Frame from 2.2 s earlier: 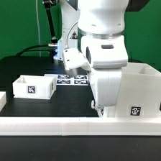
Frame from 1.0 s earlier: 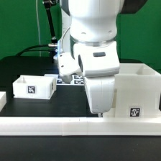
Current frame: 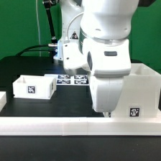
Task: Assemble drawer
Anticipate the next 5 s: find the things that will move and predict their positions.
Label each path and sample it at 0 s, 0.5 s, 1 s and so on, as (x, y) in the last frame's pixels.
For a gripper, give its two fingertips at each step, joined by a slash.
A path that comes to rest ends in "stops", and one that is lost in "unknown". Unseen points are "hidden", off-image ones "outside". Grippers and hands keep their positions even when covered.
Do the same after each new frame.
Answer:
gripper: (96, 104)/(91, 84) (76, 84)/(74, 68) (62, 76)/(64, 61) (58, 77)/(66, 63) (33, 73)/(51, 63) (33, 71)/(56, 67) (37, 75)/(60, 75) (39, 76)/(62, 76) (40, 84)/(61, 84) (40, 87)/(62, 87) (45, 88)/(62, 88)

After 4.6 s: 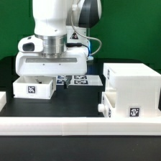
white drawer with knob: (35, 87) (37, 88) (38, 88) (44, 87) (53, 83) (58, 82) (63, 82) (69, 81) (73, 82) (77, 84) (81, 87)
gripper: (41, 88)/(63, 87) (46, 88)/(61, 88) (54, 88)/(55, 88) (56, 89)/(57, 89) (70, 79)/(71, 78) (70, 79)/(71, 79) (69, 77)/(70, 76) (67, 77)/(67, 76) (65, 77)/(65, 76) (65, 79)/(65, 79) (66, 82)/(65, 82)

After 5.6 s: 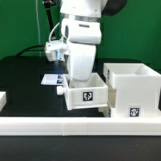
white drawer with knob: (85, 91) (86, 92) (89, 93) (90, 93) (91, 93) (93, 94) (94, 94) (94, 93) (94, 93) (94, 94) (97, 94)
gripper: (71, 86)/(71, 86) (72, 87)/(71, 87) (76, 88)/(75, 88) (75, 88)/(75, 88) (77, 89)/(77, 89) (79, 89)/(79, 89) (80, 89)/(80, 89) (79, 89)/(79, 89) (81, 89)/(81, 88) (80, 89)/(80, 89) (82, 90)/(81, 89)

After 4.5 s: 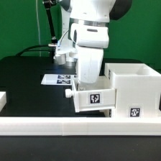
white drawer with knob: (94, 94) (97, 94) (101, 93) (100, 93) (101, 92) (101, 92) (101, 92) (101, 92) (101, 92) (101, 92) (103, 92)
gripper: (80, 89)/(80, 89) (82, 90)/(81, 89) (86, 89)/(85, 89) (84, 89)/(84, 89) (86, 90)/(86, 88) (86, 87)/(84, 79) (75, 67)/(74, 60) (50, 79)/(48, 69) (47, 83)/(44, 72) (54, 92)/(51, 79) (69, 92)/(67, 78)

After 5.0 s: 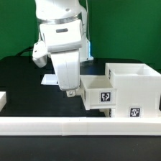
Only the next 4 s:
white drawer with knob: (103, 92) (107, 92) (110, 92) (111, 91) (116, 91) (125, 91) (129, 90) stops
gripper: (69, 92)/(67, 78) (71, 92)/(69, 78) (77, 92)/(77, 79) (82, 96)/(80, 83) (83, 95)/(80, 82) (97, 95)/(93, 82) (106, 98)/(100, 85) (95, 95)/(90, 80) (68, 79)/(67, 68)

